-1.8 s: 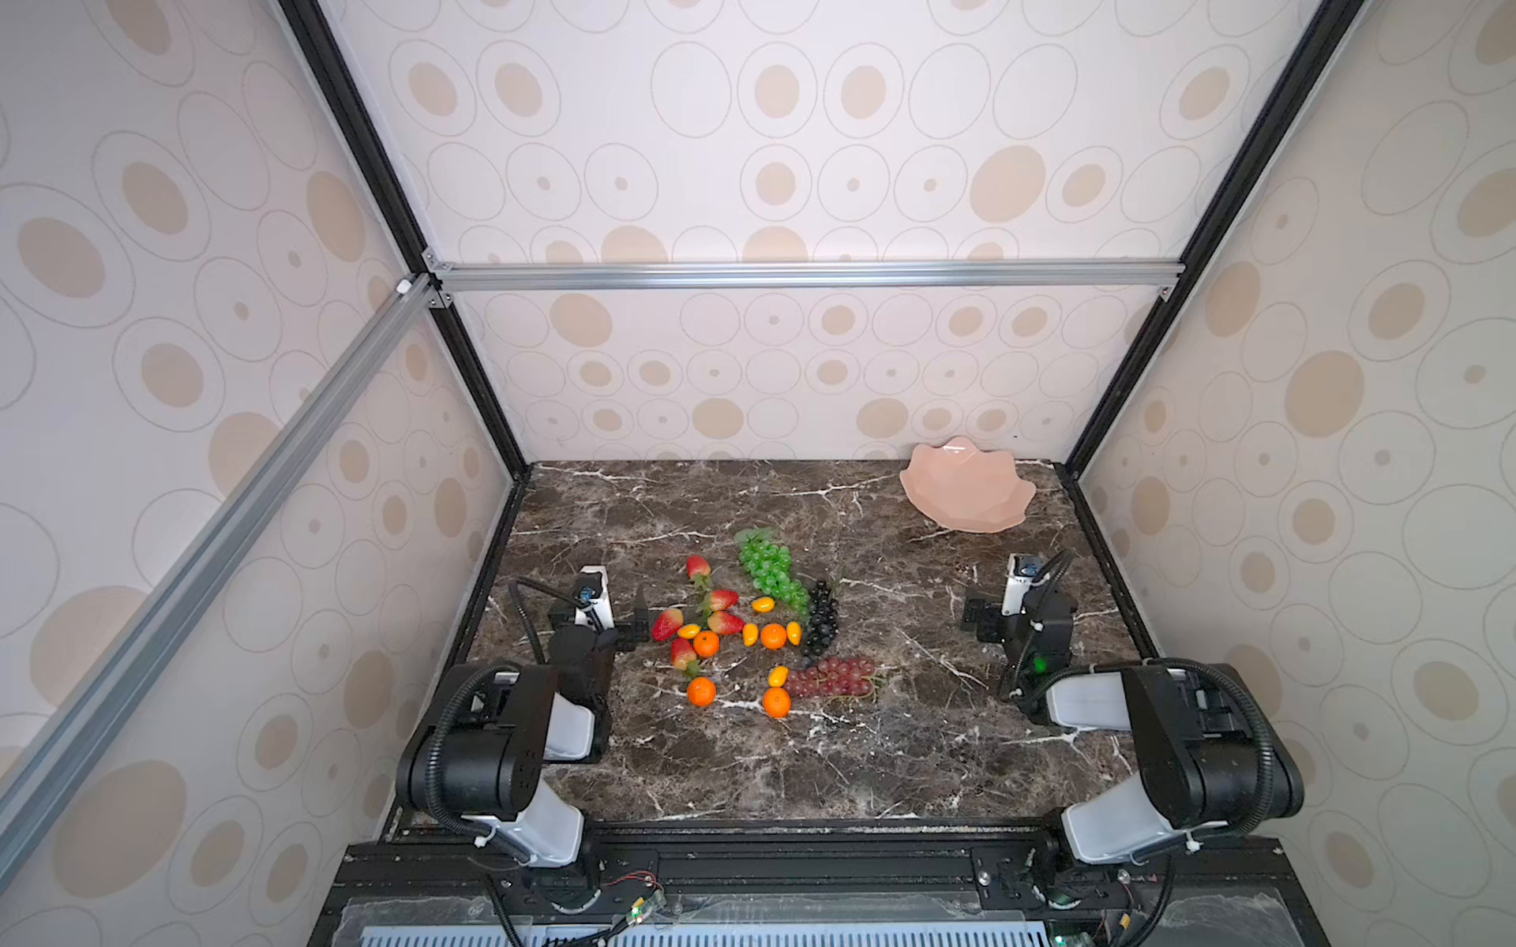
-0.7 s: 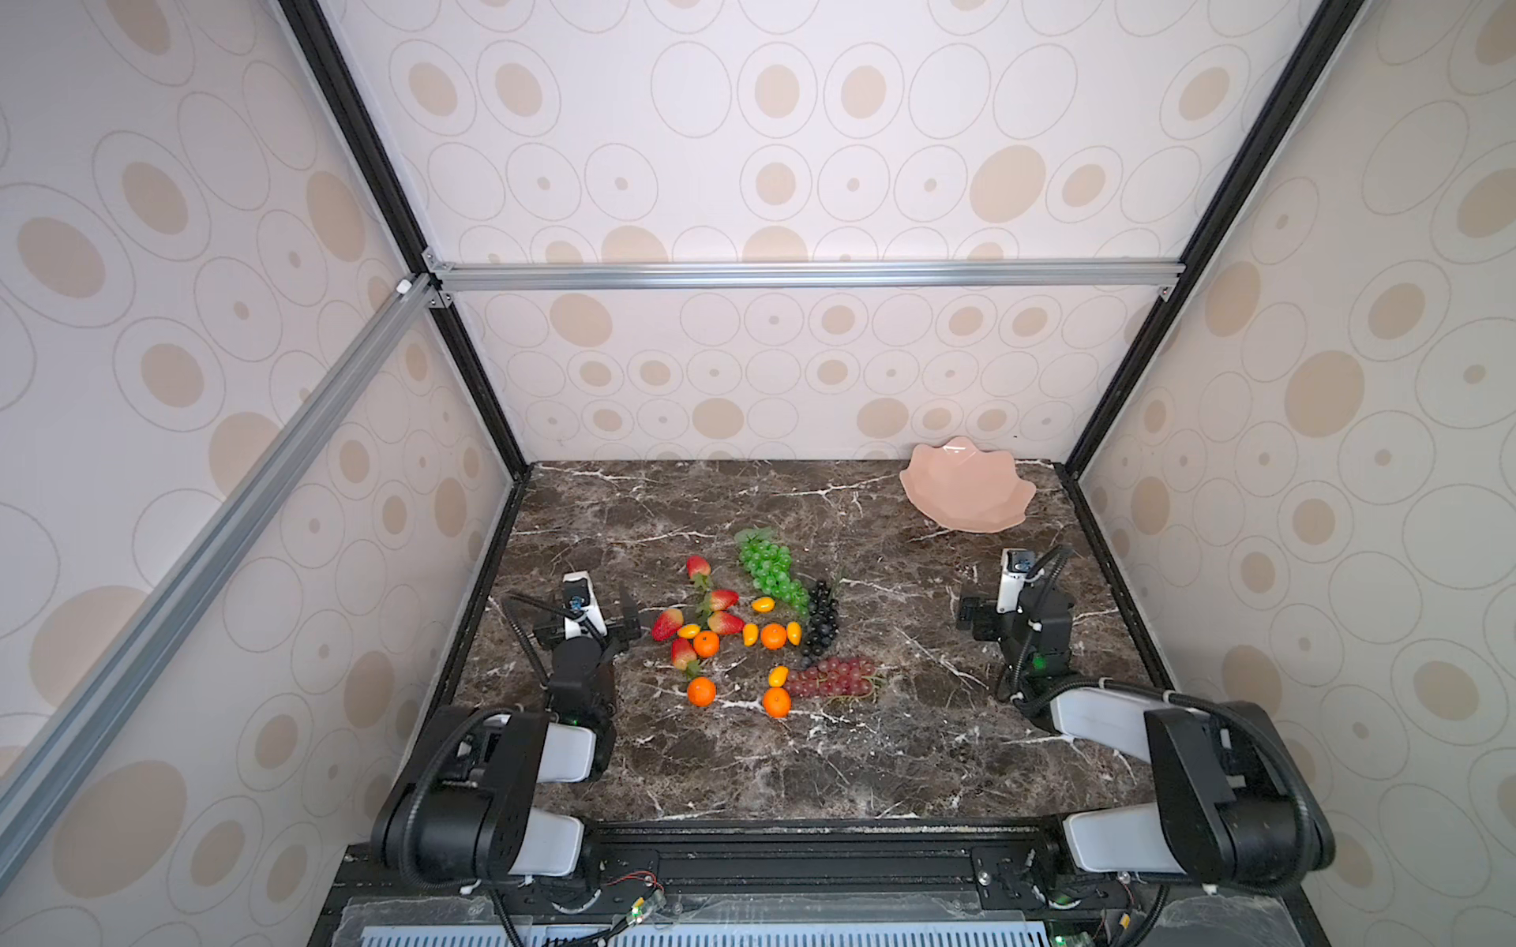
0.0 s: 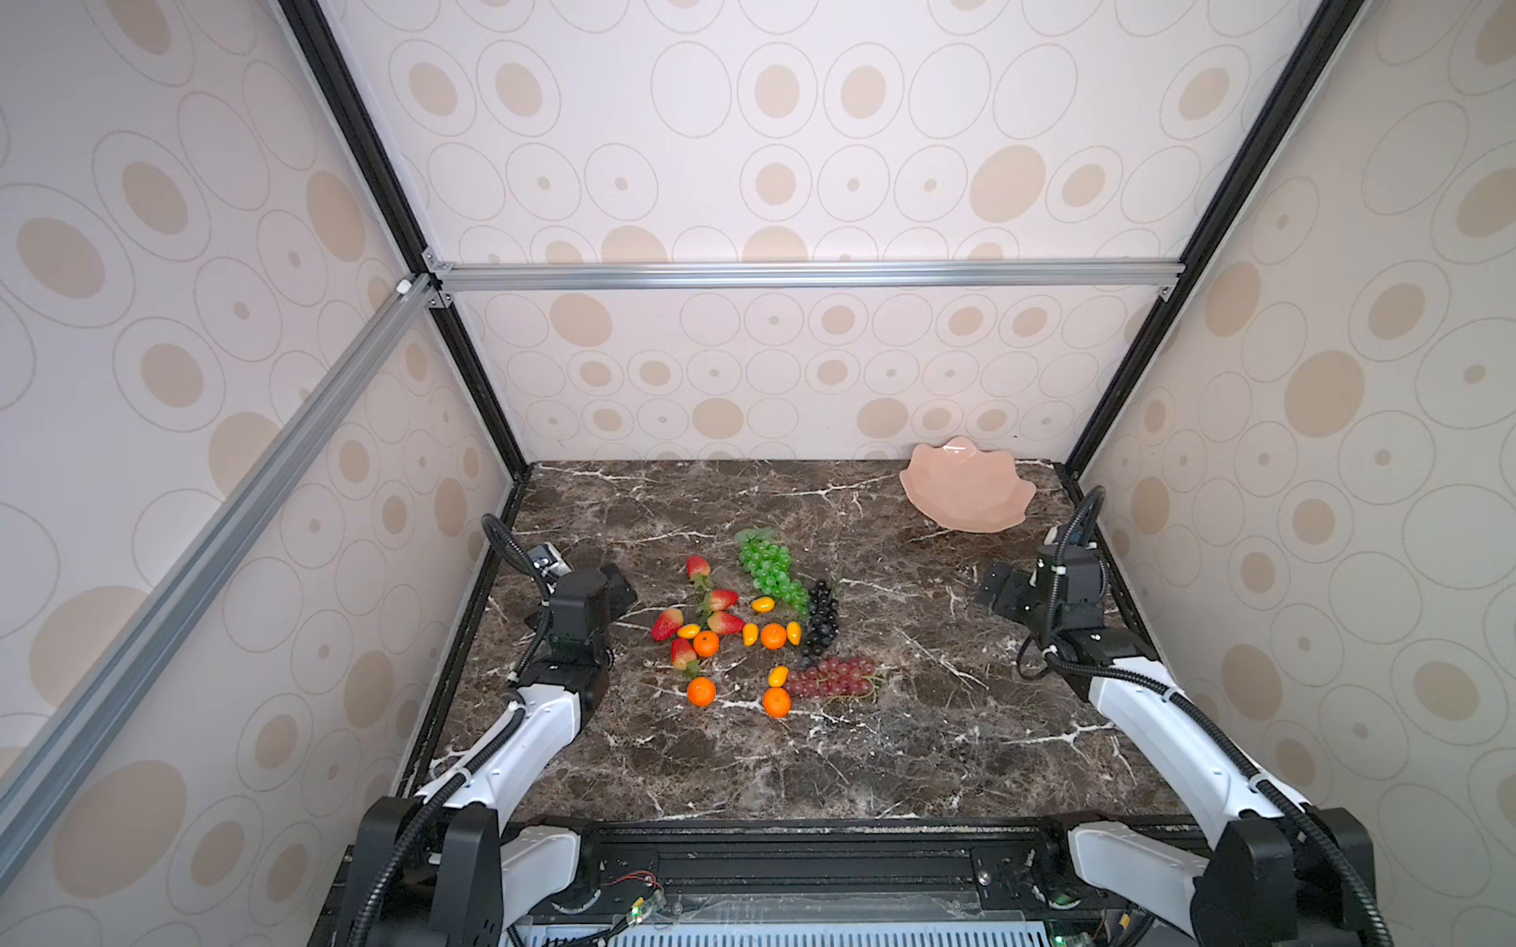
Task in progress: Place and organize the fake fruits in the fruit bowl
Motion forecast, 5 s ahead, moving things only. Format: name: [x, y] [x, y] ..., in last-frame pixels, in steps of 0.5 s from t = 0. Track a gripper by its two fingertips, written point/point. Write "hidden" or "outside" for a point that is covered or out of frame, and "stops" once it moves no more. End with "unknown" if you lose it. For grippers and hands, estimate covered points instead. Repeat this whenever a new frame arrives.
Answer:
pink scalloped fruit bowl: [966, 485] [966, 485] [966, 485] [966, 485] [968, 487] [972, 491] [975, 494] [956, 529] [917, 566] stops
robot's left gripper: [552, 597]/[606, 563] [670, 574]/[727, 566] [751, 560]/[803, 567] [758, 552]/[806, 555] [754, 555]/[803, 556] [751, 554]/[801, 554] [746, 559]/[796, 560] [725, 568]/[777, 566] [688, 587]/[747, 585] [687, 592]/[747, 593] [699, 596]/[758, 601]
robot's right gripper: [990, 569]/[1047, 592] [947, 557]/[994, 569] [918, 535]/[962, 531] [924, 520]/[949, 513] [913, 508]/[933, 500] [917, 505]/[927, 500] [922, 501]/[924, 500] [907, 544]/[907, 544] [864, 588]/[865, 587] [851, 604]/[855, 601] [837, 604]/[854, 593]

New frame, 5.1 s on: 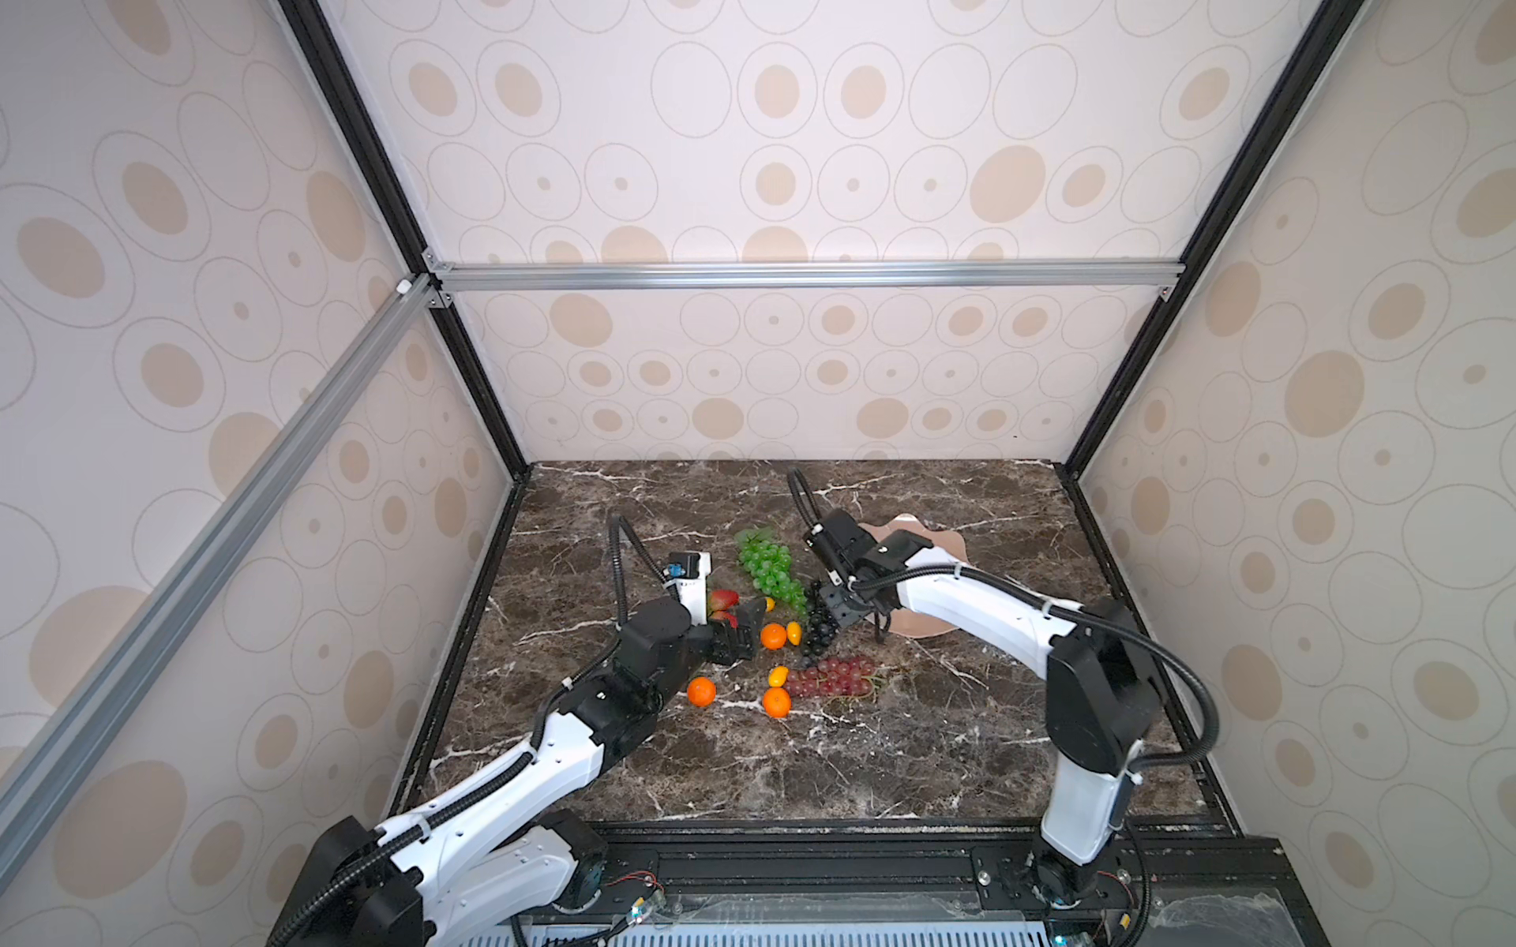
robot's left gripper: [706, 595]/[764, 603] [776, 608]/[829, 635] [815, 631]/[864, 664] [821, 625]/[870, 657] [824, 624]/[873, 656] [827, 621]/[876, 652] [822, 620]/[871, 651] [818, 620]/[868, 650] [818, 620]/[868, 650] [818, 620]/[868, 650] [803, 599]/[857, 628]
robot's right gripper: [840, 604]/[857, 593] [868, 654]/[888, 650] [880, 687]/[899, 684] [872, 681]/[891, 676] [866, 680]/[885, 677] [853, 689]/[868, 686] [851, 697]/[861, 693] [847, 699]/[857, 695] [843, 706]/[849, 703] [846, 705]/[846, 705] [851, 690]/[851, 690]

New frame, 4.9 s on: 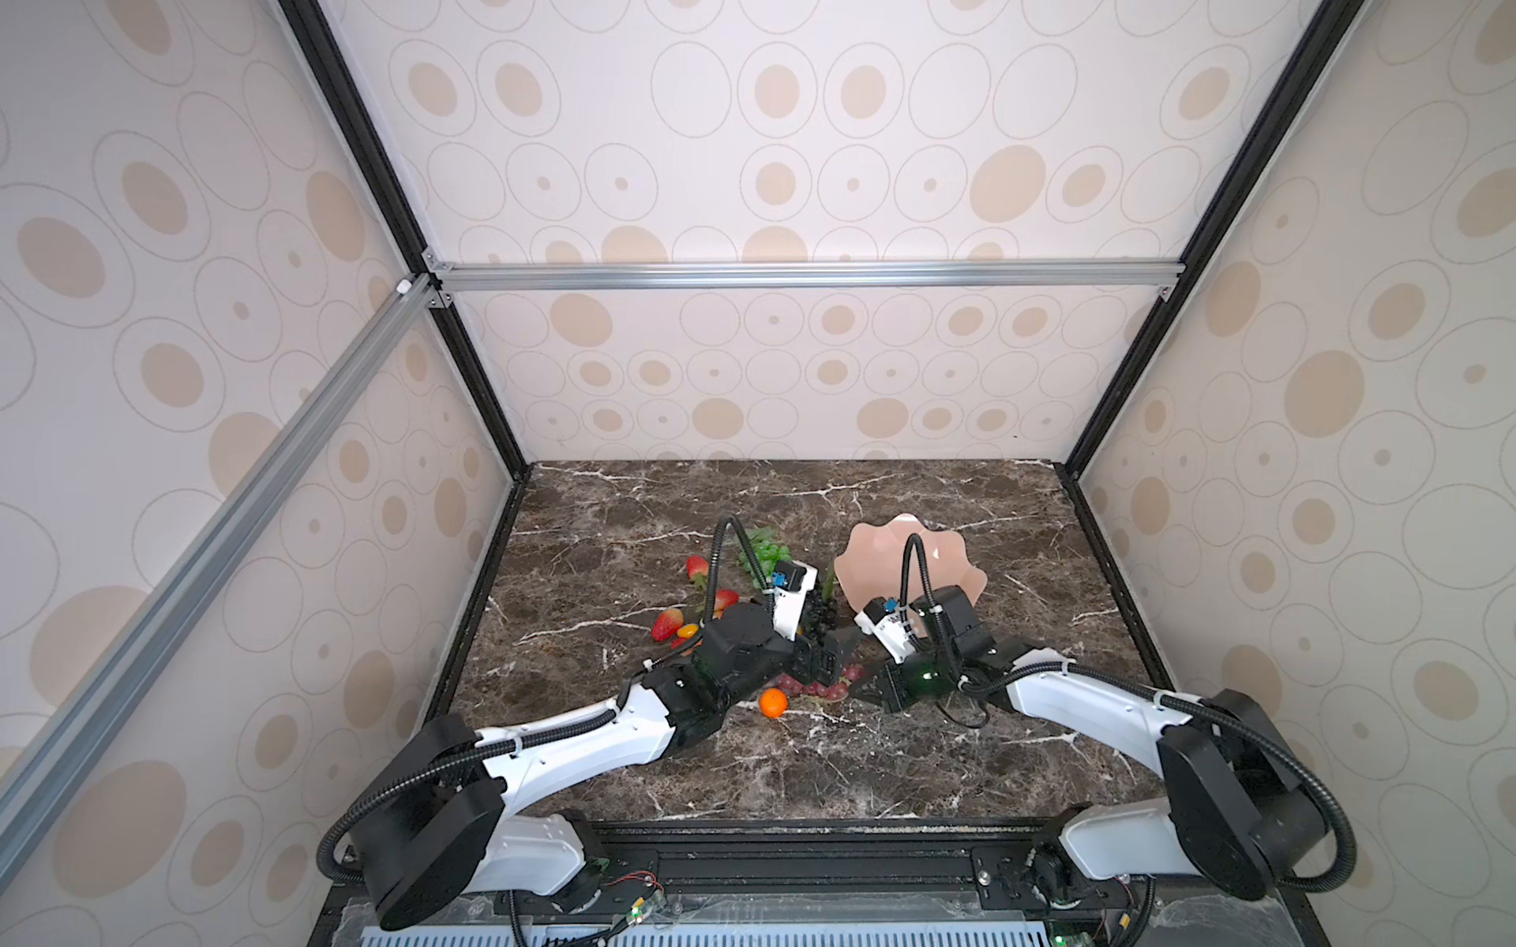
red grape bunch: [822, 679] [836, 649] [859, 619] [889, 589] [919, 559] stops
robot's left gripper: [806, 603]/[859, 632] [785, 588]/[843, 616] [788, 583]/[845, 612] [830, 562]/[887, 589] [860, 567]/[914, 590] [871, 577]/[923, 599] [879, 580]/[930, 603] [881, 582]/[932, 604] [867, 572]/[920, 594] [780, 575]/[836, 589] [720, 589]/[773, 592]
robot's right gripper: [850, 692]/[850, 692] [857, 660]/[857, 660] [885, 617]/[886, 617] [921, 584]/[921, 584] [925, 555]/[926, 555] [928, 552]/[928, 552] [936, 542]/[942, 545] [940, 530]/[952, 537] [946, 525]/[958, 530] [871, 548]/[884, 547] [801, 556]/[810, 553]

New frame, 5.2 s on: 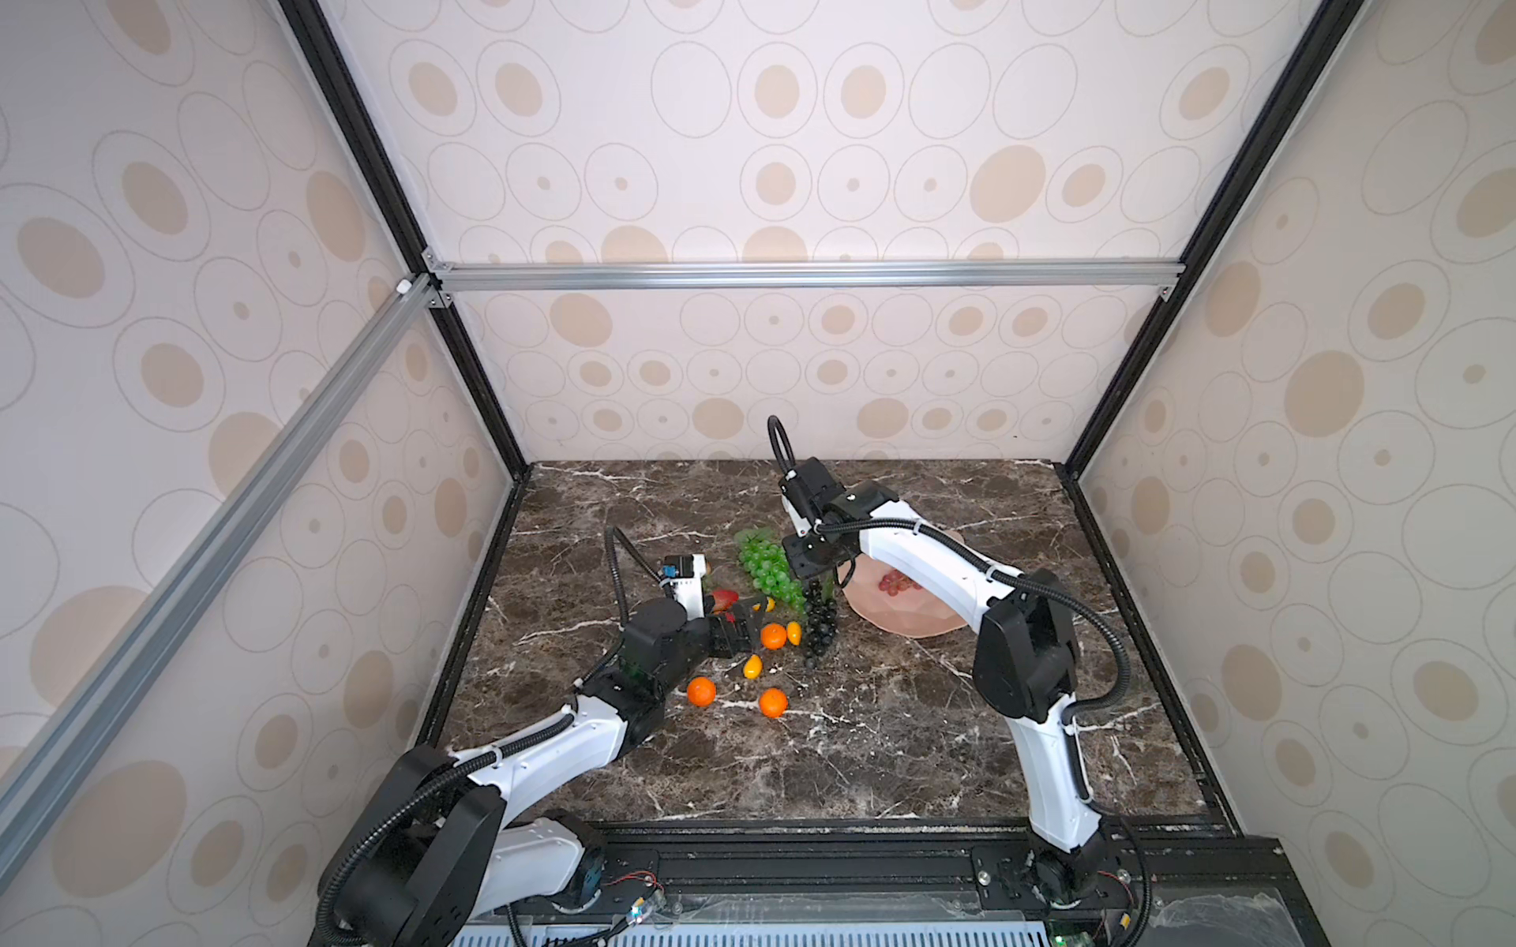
black grape bunch: [817, 616] [817, 616] [817, 616] [817, 616] [817, 616] [822, 605] [840, 587] [877, 576] [920, 583] [934, 587] [938, 589]
robot's left gripper: [714, 599]/[763, 598] [721, 598]/[766, 595] [723, 597]/[767, 594] [723, 596]/[767, 592] [723, 596]/[767, 592] [731, 586]/[776, 587] [761, 571]/[809, 580] [808, 562]/[857, 576] [850, 575]/[898, 592] [858, 580]/[906, 597] [864, 581]/[913, 598]
robot's right gripper: [798, 562]/[807, 559] [807, 565]/[815, 562] [809, 572]/[817, 568] [810, 572]/[814, 570] [812, 571]/[812, 571] [823, 559]/[823, 559] [842, 555]/[842, 555] [903, 528]/[903, 528] [944, 543]/[944, 543] [932, 558]/[932, 558] [956, 560]/[956, 560]

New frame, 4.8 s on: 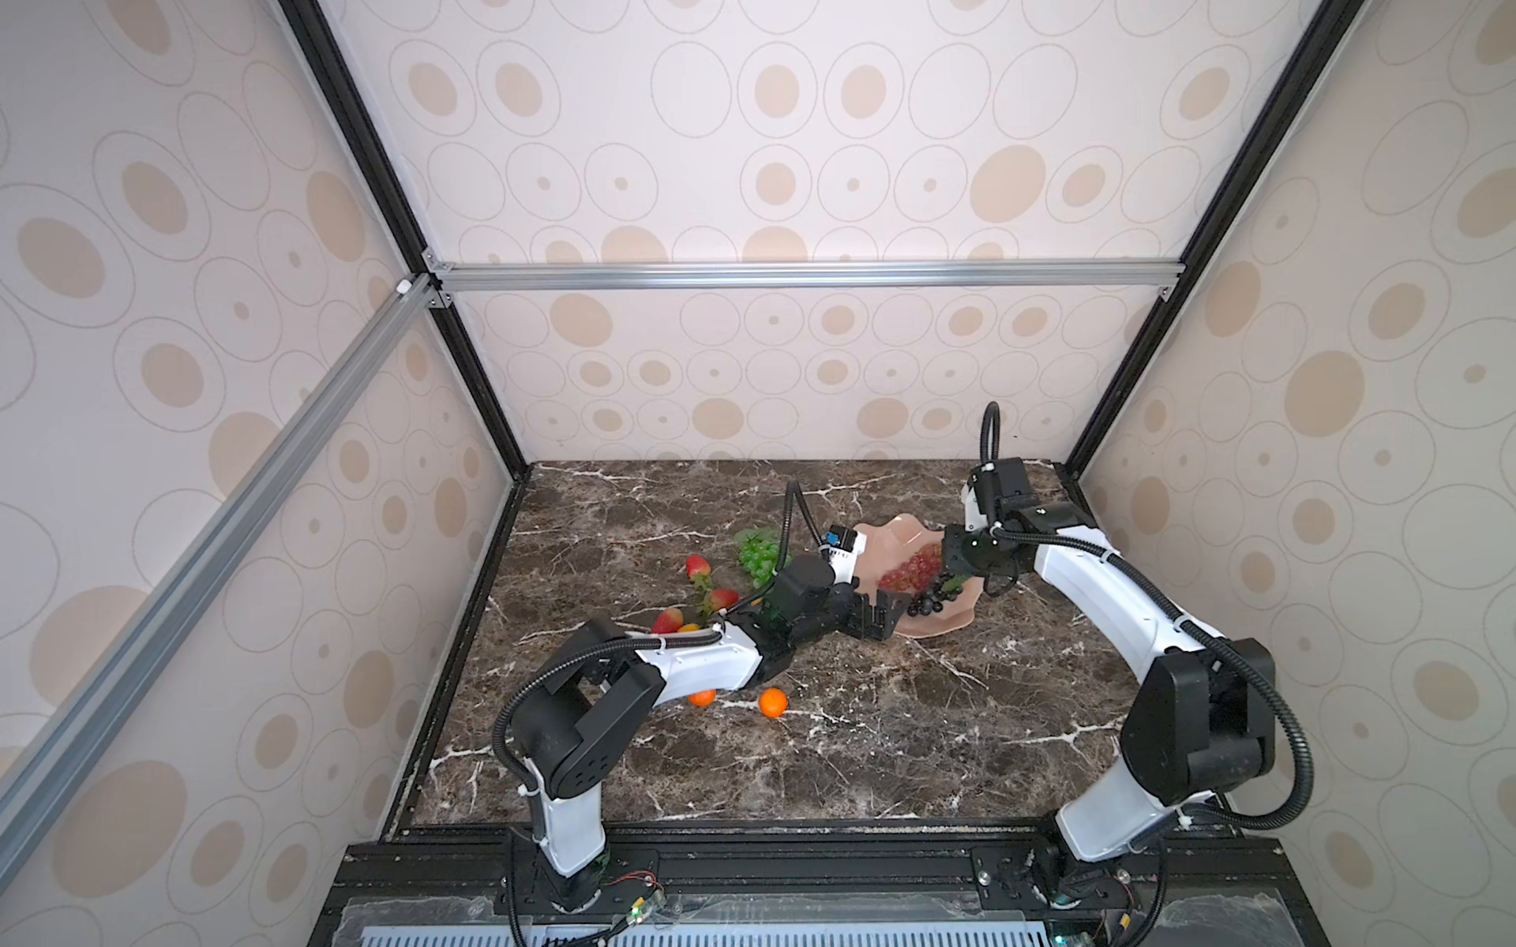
robot's left gripper: [862, 583]/[911, 600] [865, 583]/[914, 600] [866, 584]/[915, 601] [867, 582]/[916, 599] [862, 585]/[912, 600] [822, 558]/[877, 571] [739, 561]/[788, 561] [742, 544]/[764, 540] [750, 529]/[765, 526] [742, 531]/[758, 526] [732, 539]/[756, 532]
robot's right gripper: [951, 557]/[951, 557] [961, 561]/[961, 561] [976, 556]/[976, 556] [978, 549]/[978, 549] [969, 547]/[985, 549] [948, 531]/[968, 532] [854, 542]/[870, 539] [811, 560]/[827, 556] [835, 565]/[851, 560] stops

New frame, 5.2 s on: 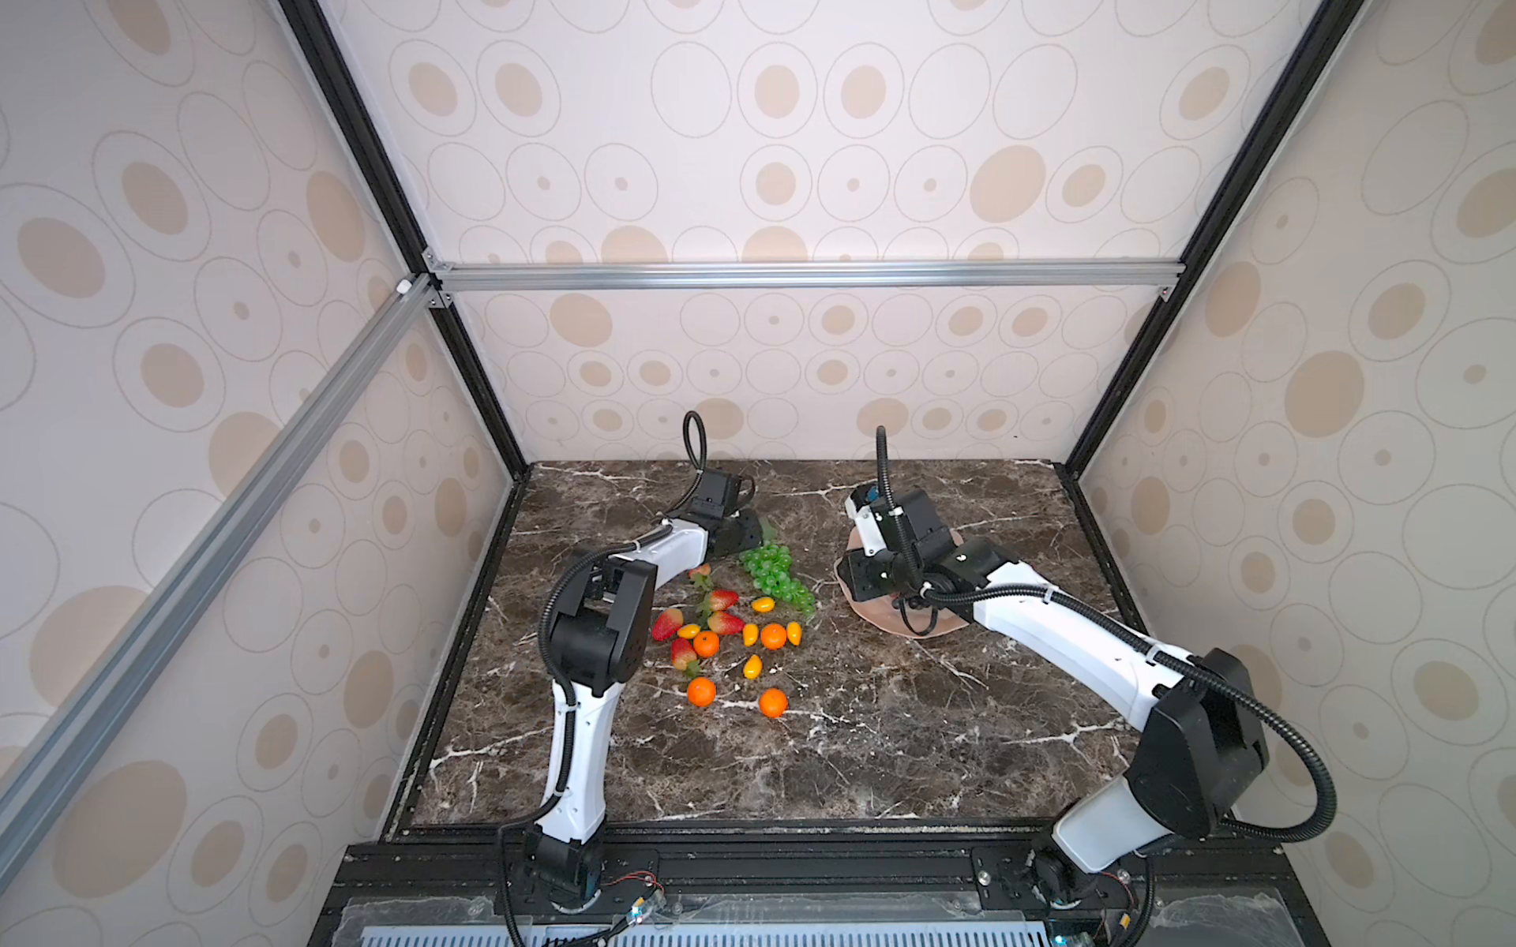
green grape bunch: [775, 573] [775, 573] [775, 573] [775, 573] [775, 570] [770, 556] [760, 533] [794, 521] [852, 516] [873, 530] [886, 540]
robot's left gripper: [735, 535]/[759, 528] [740, 536]/[762, 530] [745, 533]/[764, 527] [748, 532]/[759, 529] [753, 522]/[755, 522] [757, 503]/[759, 503] [765, 484]/[767, 484] [791, 468]/[793, 468] [866, 449]/[869, 450] [896, 474]/[898, 475] [904, 483]/[906, 484]
robot's right gripper: [837, 570]/[853, 565] [838, 569]/[854, 565] [838, 571]/[855, 567] [838, 572]/[855, 567] [838, 572]/[855, 567] [850, 569]/[867, 565] [866, 565]/[884, 563] [902, 557]/[919, 558] [939, 557]/[959, 560] [954, 560]/[975, 564] [960, 565]/[981, 569]

